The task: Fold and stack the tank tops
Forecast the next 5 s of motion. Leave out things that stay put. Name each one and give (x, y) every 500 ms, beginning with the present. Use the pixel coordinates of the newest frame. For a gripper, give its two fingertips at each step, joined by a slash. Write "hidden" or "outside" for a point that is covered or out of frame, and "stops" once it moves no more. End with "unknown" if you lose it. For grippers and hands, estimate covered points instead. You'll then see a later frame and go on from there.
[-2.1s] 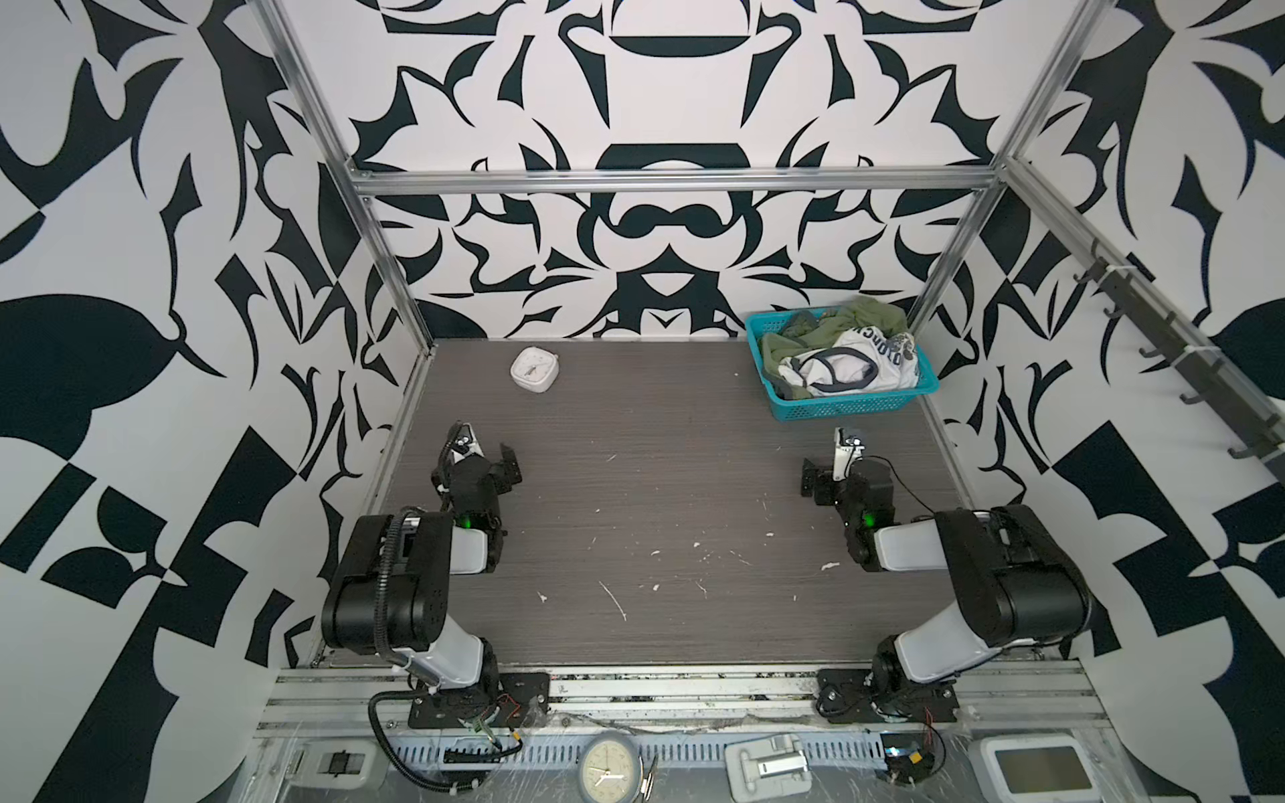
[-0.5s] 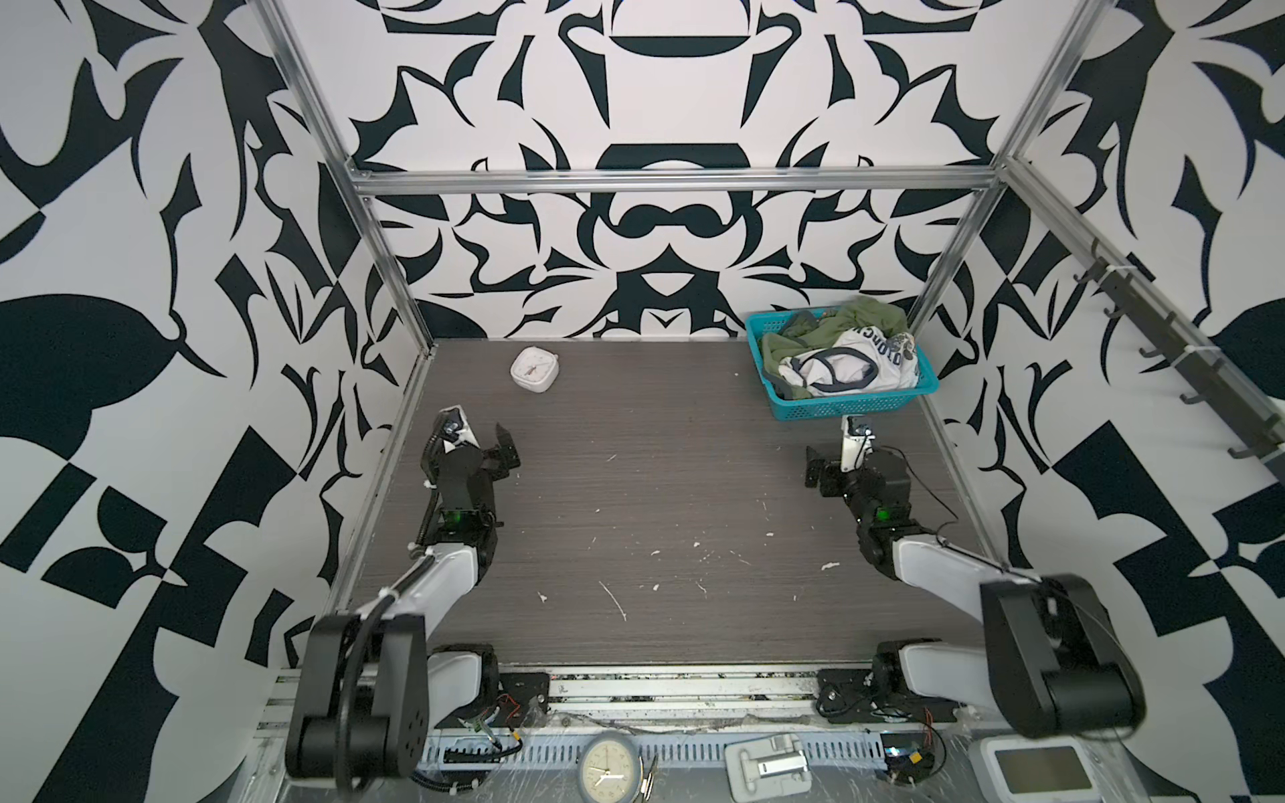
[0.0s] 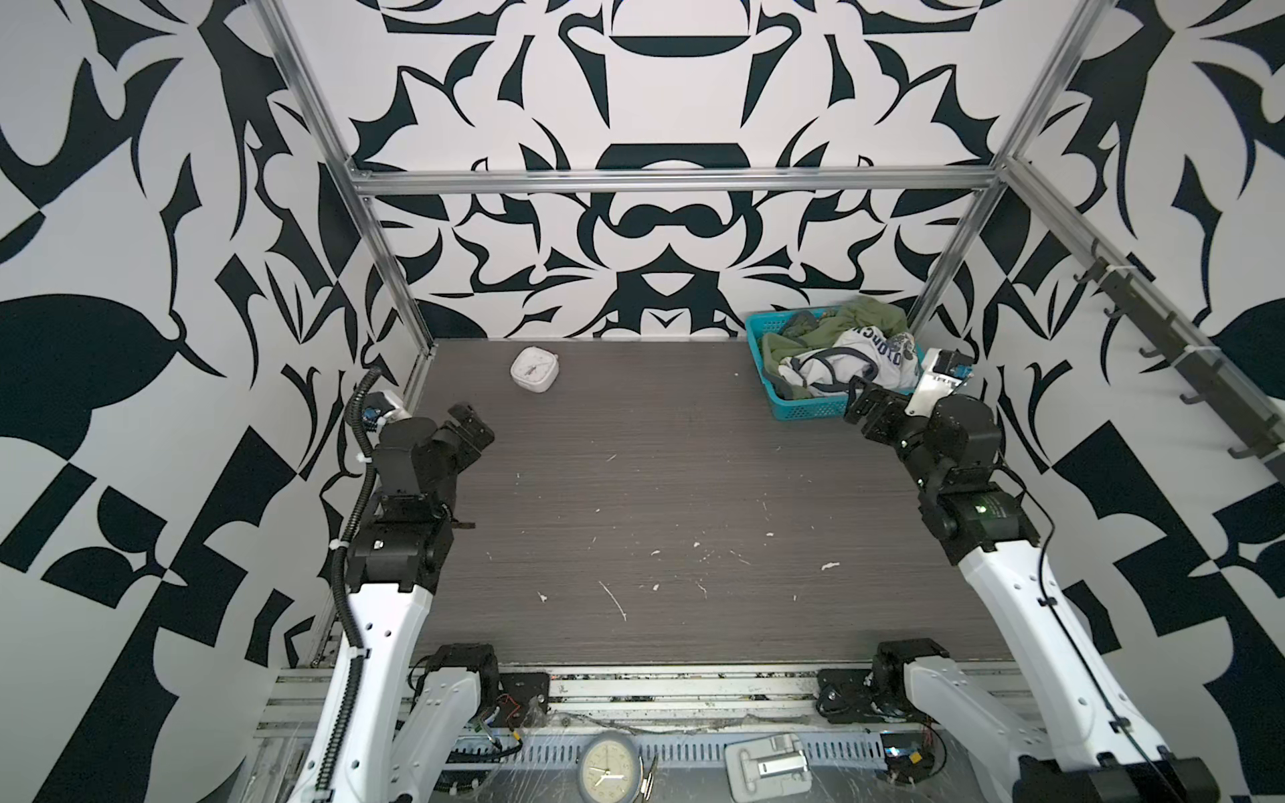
white printed tank top: (849, 365) (849, 365) (848, 366) (847, 367) (853, 357) (859, 315) (763, 389) (748, 413) (732, 437) (716, 455) (698, 465)
robot's left gripper: (422, 442)/(470, 404) (457, 465)/(502, 431) (474, 474)/(515, 438) (477, 473)/(517, 437) (473, 477)/(513, 440) (472, 483)/(512, 445) (473, 483)/(513, 445) (503, 489)/(544, 457) (640, 449)/(681, 439) (677, 448)/(687, 446) (615, 440)/(616, 439)
robot's right gripper: (852, 379)/(904, 396) (815, 353)/(854, 367) (806, 367)/(831, 377) (823, 359)/(825, 360) (865, 299)/(866, 299) (912, 194)/(914, 195) (697, 283)/(699, 283) (630, 420)/(670, 412) (790, 460)/(826, 474) (788, 477)/(823, 493) (774, 475)/(808, 491)

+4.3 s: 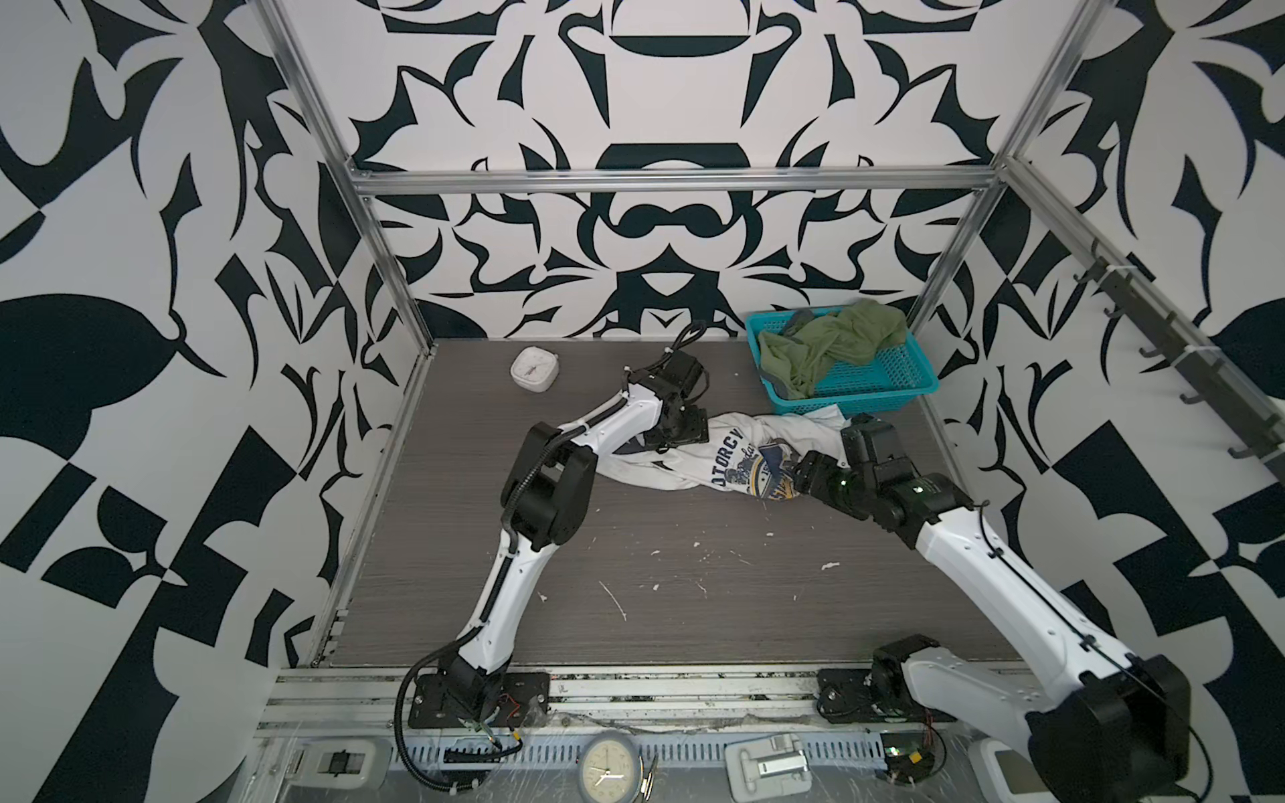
white printed tank top: (723, 452) (705, 461) (687, 470) (673, 478) (663, 462) (656, 373) (642, 437) (639, 471) stops
robot's left gripper: (666, 443)/(703, 438) (651, 448)/(652, 448) (569, 483)/(570, 482) (550, 488)/(550, 487) (536, 469)/(536, 469) (471, 303)/(471, 303) (513, 535)/(539, 517) (518, 455)/(550, 434) (532, 444)/(560, 435) (533, 441)/(557, 441) (517, 435)/(532, 435)
robot's right gripper: (793, 472)/(829, 488) (779, 477)/(813, 493) (767, 479)/(800, 494) (766, 502)/(798, 517) (768, 487)/(769, 488) (789, 270)/(790, 270) (752, 482)/(759, 484) (755, 487)/(782, 494) stops

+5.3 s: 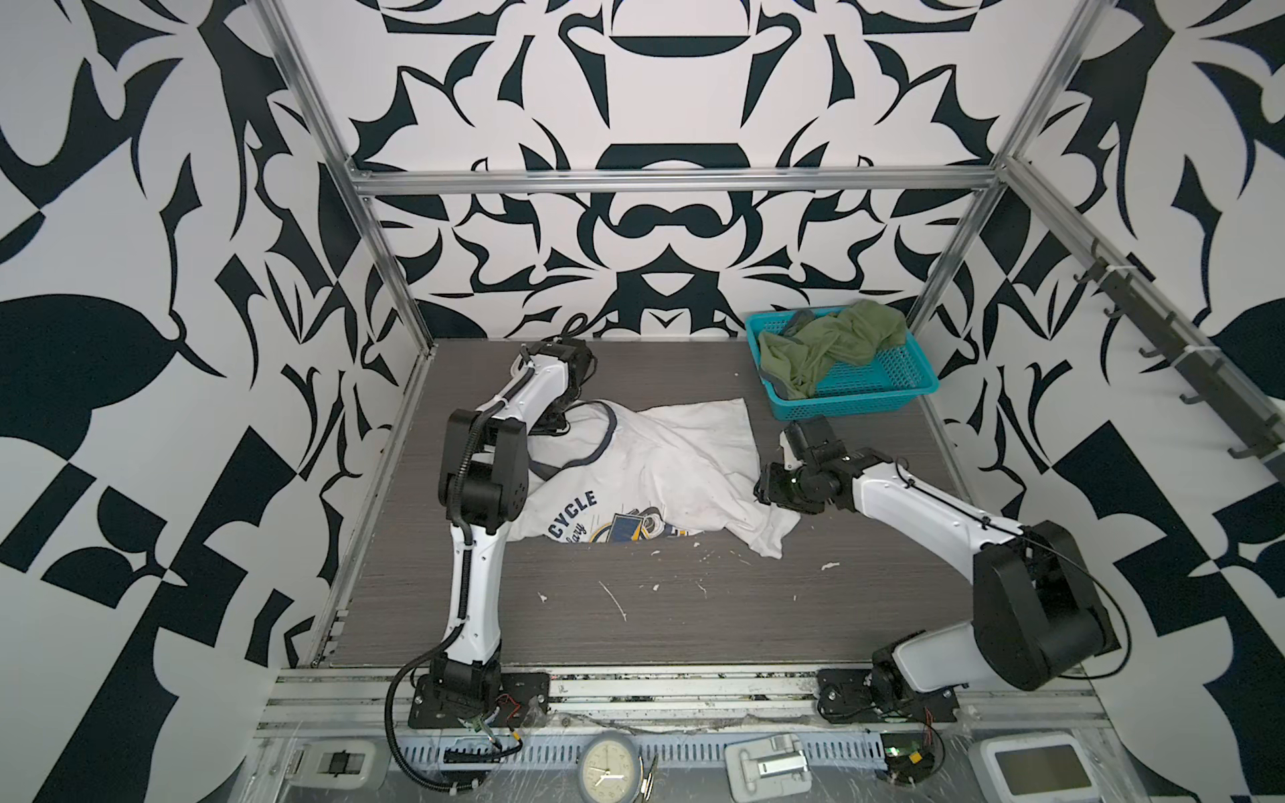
white printed tank top: (639, 472) (639, 473) (639, 474) (640, 476) (640, 476) (650, 445) (665, 432) (663, 462) stops
robot's left gripper: (511, 432)/(525, 432) (512, 432)/(515, 432) (502, 411)/(503, 411) (478, 440)/(478, 439) (482, 441)/(482, 440) (418, 335)/(419, 334) (488, 436)/(489, 436) (498, 450)/(534, 434) (584, 474)/(603, 467) (598, 479)/(613, 474) (607, 468)/(616, 465)
robot's right gripper: (754, 491)/(781, 497) (754, 492)/(780, 498) (769, 485)/(795, 493) (776, 494)/(800, 503) (783, 511)/(792, 515) (840, 364)/(841, 364) (802, 461)/(803, 461) (797, 476)/(797, 476) stops

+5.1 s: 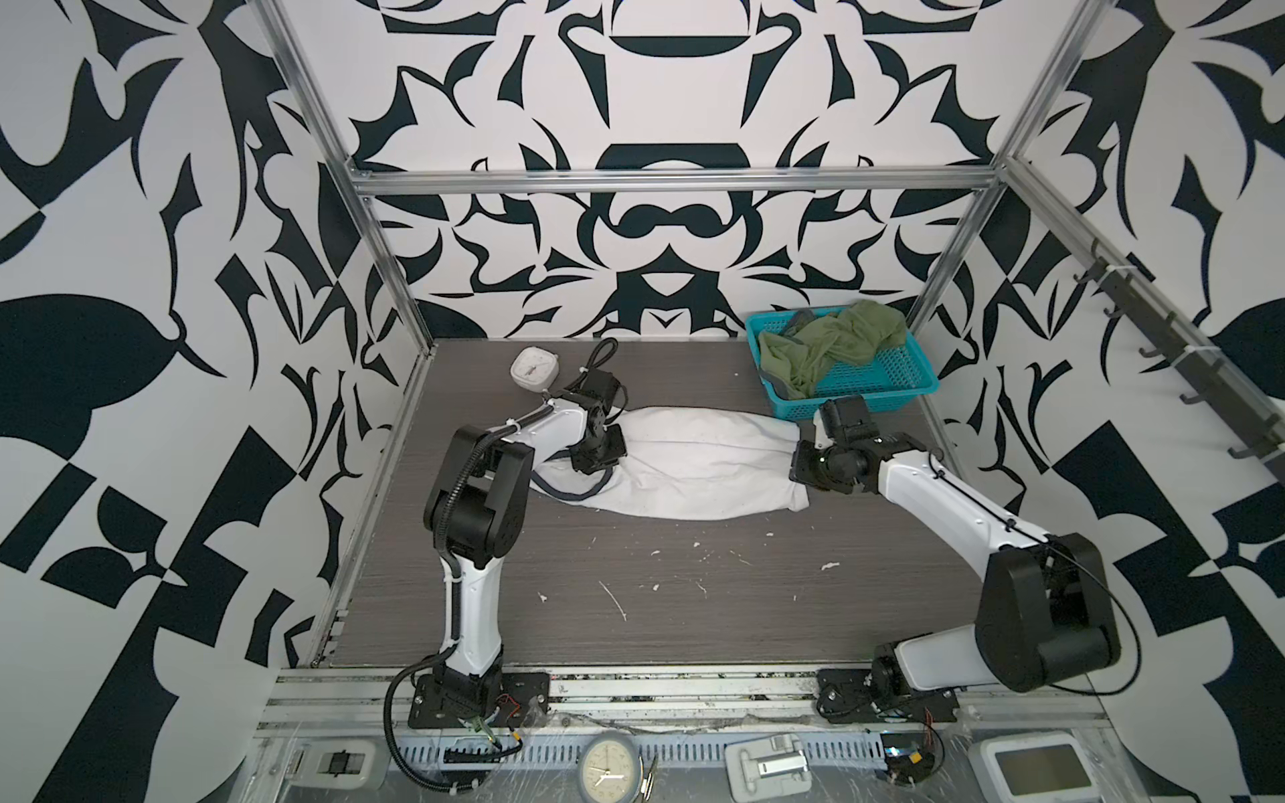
white printed tank top: (663, 462) (663, 462) (663, 462) (662, 460) (661, 458) (660, 456) (659, 454) (659, 453) (670, 429) (661, 423) (653, 404)
robot's left gripper: (608, 466)/(615, 464) (603, 468)/(608, 467) (602, 480)/(608, 478) (607, 477)/(608, 477) (584, 468)/(585, 468) (596, 428)/(601, 426) (596, 432)/(610, 427) (604, 426)/(605, 425) (562, 411)/(564, 411) (481, 351)/(482, 351) (516, 295)/(517, 295)
robot's right gripper: (797, 471)/(798, 472) (798, 471)/(798, 472) (798, 471)/(798, 472) (798, 472)/(799, 472) (798, 474)/(798, 474) (789, 442)/(789, 443) (786, 443)/(787, 443) (788, 444)/(788, 444) (813, 426)/(814, 426) (884, 320)/(884, 320) (810, 273)/(811, 273)

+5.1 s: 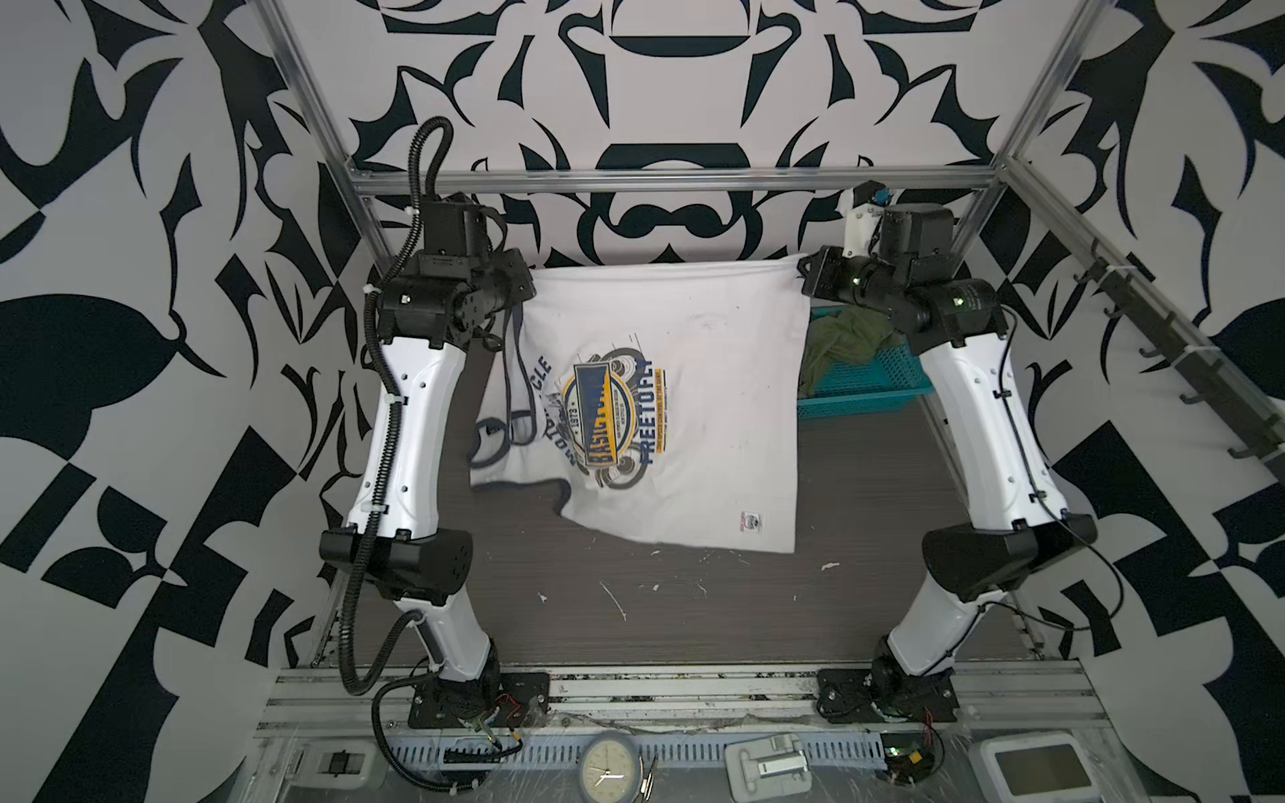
white printed tank top: (653, 397) (669, 331) (677, 468) (679, 497) (679, 498) (675, 496) (660, 490) stops
robot's left gripper: (513, 277)/(514, 276) (516, 334)/(518, 334) (580, 539)/(604, 531) (513, 540)/(548, 519) (528, 569)/(552, 554) (502, 552)/(503, 552) (455, 591)/(485, 556) (519, 530)/(553, 506) (522, 530)/(553, 506) (483, 460)/(509, 434) (490, 462)/(510, 445)
robot's right gripper: (802, 262)/(803, 262) (823, 305)/(823, 305) (822, 516)/(823, 516) (838, 525)/(839, 526) (830, 520)/(831, 521) (837, 521)/(837, 521) (834, 534)/(847, 540) (795, 500)/(822, 507) (751, 529)/(775, 530) (749, 559)/(772, 559) (751, 556)/(773, 556)

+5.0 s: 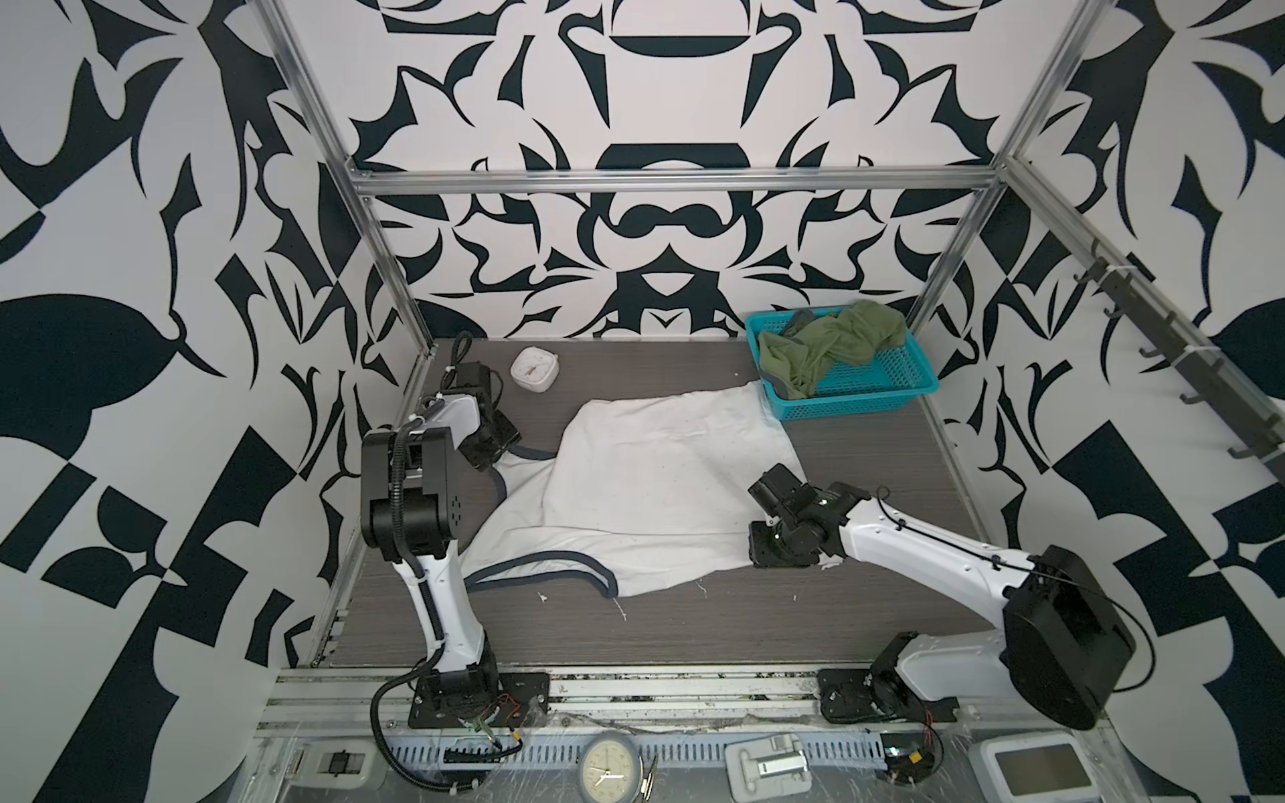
white printed tank top: (657, 492) (657, 492) (637, 485) (618, 479) (614, 478) (614, 478) (614, 478) (613, 480) (612, 497) (612, 514) (612, 514)
robot's left gripper: (490, 462)/(510, 445) (501, 453)/(504, 450) (452, 421)/(453, 421) (433, 432)/(458, 411) (512, 499)/(547, 479) (547, 565)/(579, 548) (564, 565)/(583, 555) (559, 562)/(561, 561) (530, 635)/(544, 625) (529, 587)/(557, 567) (535, 606)/(566, 585)
robot's right gripper: (751, 556)/(773, 556) (752, 554)/(775, 554) (756, 555)/(779, 555) (757, 508)/(781, 509) (770, 506)/(794, 508) (790, 524)/(813, 533) (787, 527)/(796, 531) (796, 531)/(796, 531) (792, 598)/(803, 602) (785, 553)/(811, 560) (775, 570)/(798, 576)

